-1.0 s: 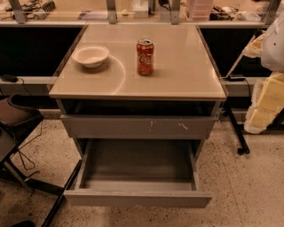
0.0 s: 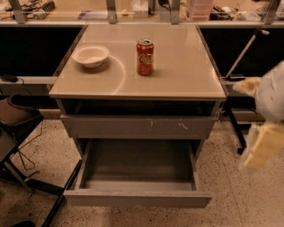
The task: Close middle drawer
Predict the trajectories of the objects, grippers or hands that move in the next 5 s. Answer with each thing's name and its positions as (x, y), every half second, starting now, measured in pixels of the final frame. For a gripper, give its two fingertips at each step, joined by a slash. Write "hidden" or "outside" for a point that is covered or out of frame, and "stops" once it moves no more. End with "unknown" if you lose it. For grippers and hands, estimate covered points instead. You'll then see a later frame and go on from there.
gray drawer: (138, 171) (138, 171) (138, 171) (138, 171) (138, 171) (138, 171) (138, 171) (139, 170) (139, 168) (139, 158) (139, 156)
robot gripper: (233, 87)/(241, 170) (216, 125)/(220, 211) (209, 159)/(212, 225) (205, 179)/(208, 225) outside outside outside (161, 215)/(156, 225) (159, 202)/(150, 225) (158, 193)/(148, 225) (157, 188)/(147, 225)

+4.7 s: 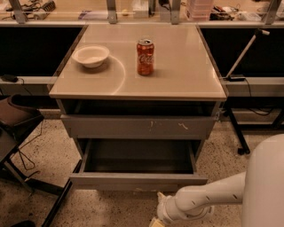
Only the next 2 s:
gray drawer: (139, 158) (139, 155) (139, 151) (139, 146) (139, 140)
robot gripper: (158, 193)/(148, 225) (156, 186)/(146, 225) (153, 180)/(143, 223) (149, 173)/(139, 215) (145, 166)/(134, 207)

